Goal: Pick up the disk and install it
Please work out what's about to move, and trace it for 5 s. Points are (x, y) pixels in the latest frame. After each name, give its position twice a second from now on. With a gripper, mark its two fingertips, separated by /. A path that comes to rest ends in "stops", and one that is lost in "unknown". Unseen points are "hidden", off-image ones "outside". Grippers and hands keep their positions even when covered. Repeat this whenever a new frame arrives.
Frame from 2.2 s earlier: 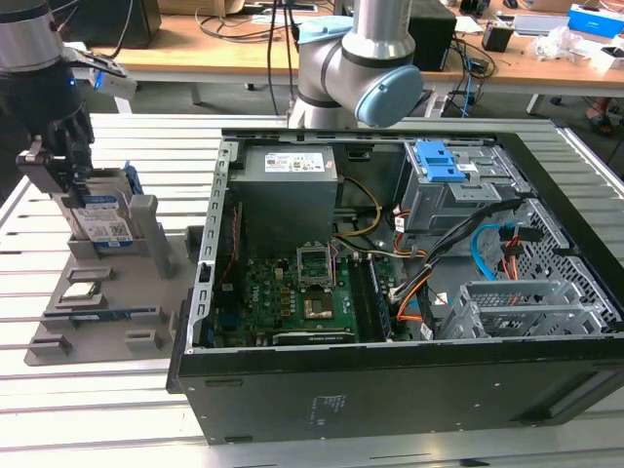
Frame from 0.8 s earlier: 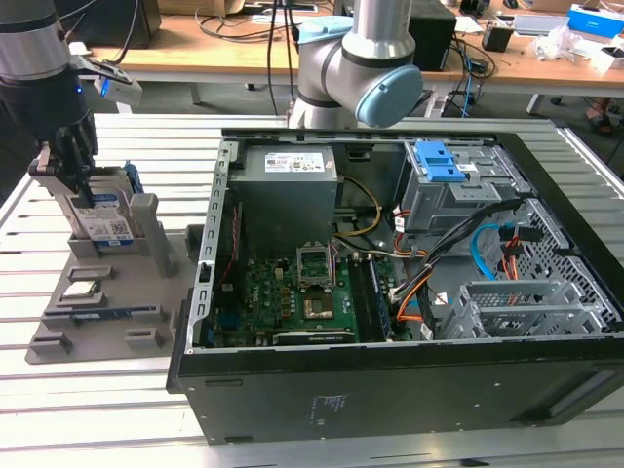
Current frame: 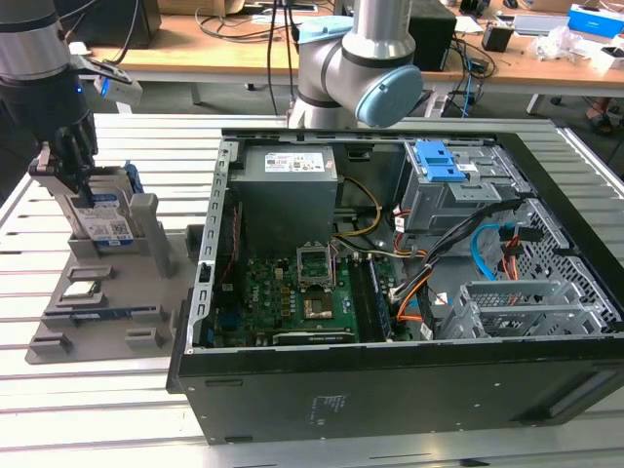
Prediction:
hard disk in blue caddy: (106, 210) (105, 206) (103, 203) (101, 198) (99, 193) (97, 189) (94, 184) (92, 178) (89, 173) (87, 167) (85, 161)
black two-finger gripper: (84, 207)/(89, 194) (82, 204)/(87, 192) (80, 201)/(85, 188) (78, 195)/(82, 183) (75, 190)/(80, 177) (72, 184)/(77, 172) (70, 179)/(75, 166) (67, 173)/(72, 161) (64, 168)/(69, 155) (61, 163)/(67, 150) (58, 157)/(63, 144)

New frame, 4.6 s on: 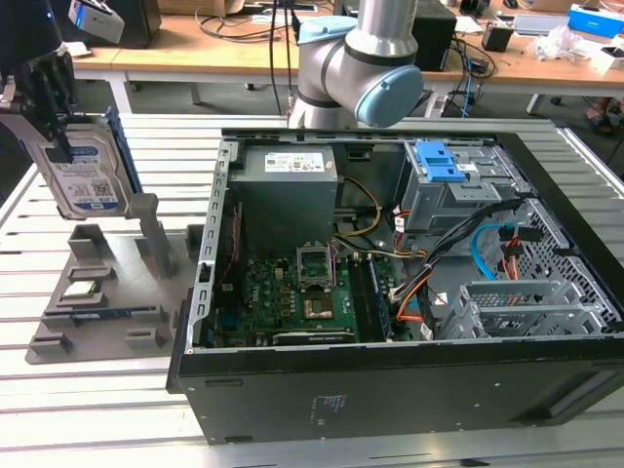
hard disk in blue caddy: (87, 166) (84, 160) (81, 153) (78, 145) (76, 139) (73, 133) (71, 126) (68, 120) (66, 113) (64, 106) (62, 100)
black two-finger gripper: (60, 162)/(66, 149) (57, 156)/(63, 143) (53, 147)/(59, 135) (49, 137)/(55, 125) (45, 131)/(52, 119) (41, 125)/(48, 112) (38, 117)/(44, 104) (34, 110)/(41, 97) (31, 102)/(38, 90) (28, 95)/(35, 84) (25, 90)/(32, 78)

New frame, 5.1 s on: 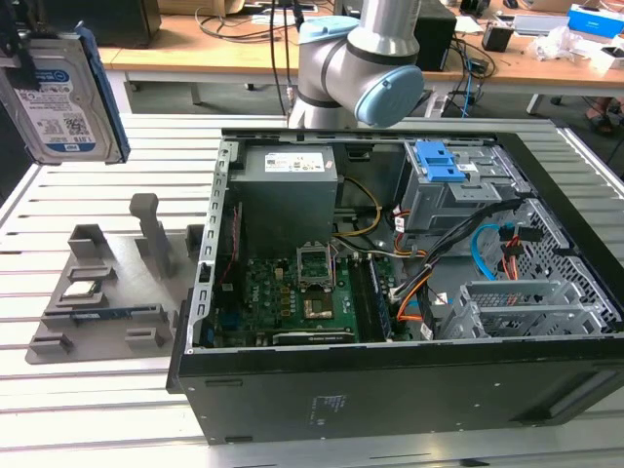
hard disk in blue caddy: (61, 98) (56, 81) (52, 70) (52, 65) (59, 65) (78, 66) (100, 66) (122, 67) (149, 67) (178, 67) (206, 68)
black two-finger gripper: (24, 89)/(31, 77) (16, 68)/(24, 56) (11, 57)/(19, 45) (12, 52)/(20, 40) (19, 52)/(27, 40) (41, 52)/(48, 40) (67, 52)/(74, 41) (93, 53)/(99, 41) (123, 53)/(128, 41) (155, 54)/(159, 42) (185, 54)/(188, 43)

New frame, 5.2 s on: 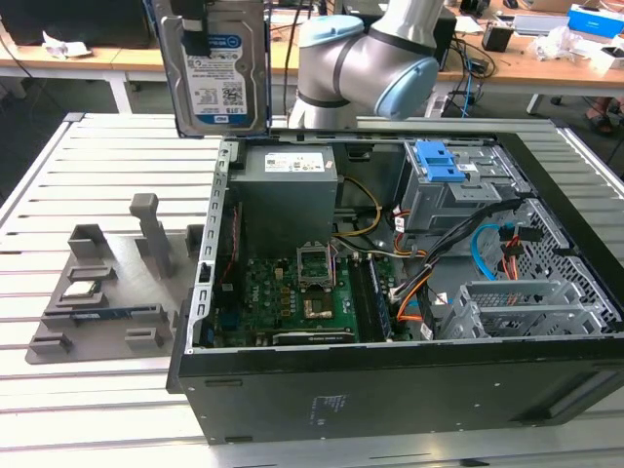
hard disk in blue caddy: (216, 68) (245, 69) (273, 69) (301, 70) (330, 70) (350, 71) (373, 71) (393, 71) (414, 71) (439, 72) (458, 73)
black two-finger gripper: (197, 55)/(200, 43) (227, 55)/(229, 44) (257, 56)/(258, 44) (287, 57)/(288, 45) (317, 58)/(317, 46) (339, 58)/(338, 47) (364, 59)/(363, 47) (385, 59)/(383, 48) (407, 60)/(404, 48) (434, 61)/(431, 50) (455, 62)/(451, 50)

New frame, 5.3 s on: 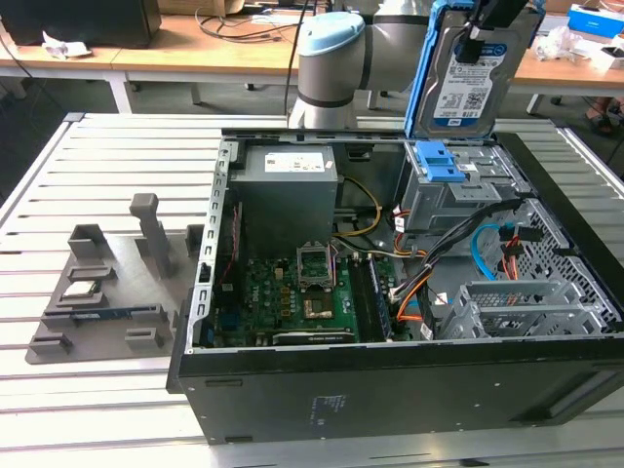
hard disk in blue caddy: (469, 73) (493, 73) (509, 74) (526, 74) (546, 74) (554, 74) (557, 76) (562, 80) (571, 90) (580, 98) (587, 103)
black two-finger gripper: (467, 62)/(463, 51) (493, 63)/(488, 52) (511, 64)/(506, 52) (529, 65)/(524, 53) (551, 65)/(545, 54) (559, 65)/(553, 54) (563, 67)/(557, 55) (567, 71)/(562, 59) (579, 80)/(572, 69) (588, 89)/(581, 77) (596, 96)/(589, 83)

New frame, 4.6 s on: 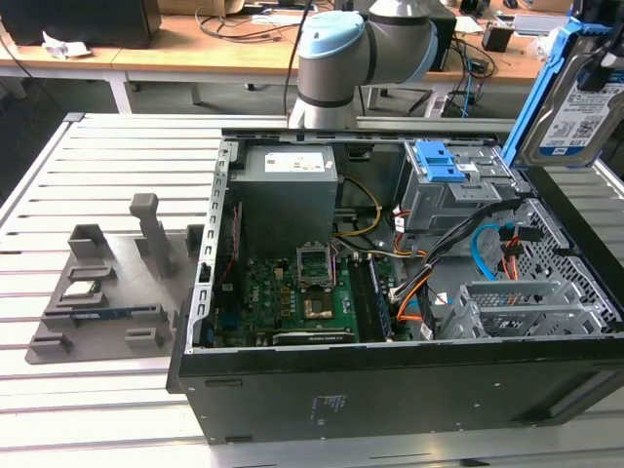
hard disk in blue caddy: (581, 99) (588, 105) (593, 110) (598, 114) (607, 124) (612, 130) (618, 136) (622, 142) (622, 147) (622, 154) (622, 163)
black two-finger gripper: (590, 91)/(583, 78) (597, 97)/(590, 84) (603, 101)/(595, 89) (607, 106)/(600, 94) (618, 117)/(611, 104) (622, 123)/(616, 109) outside outside outside outside outside

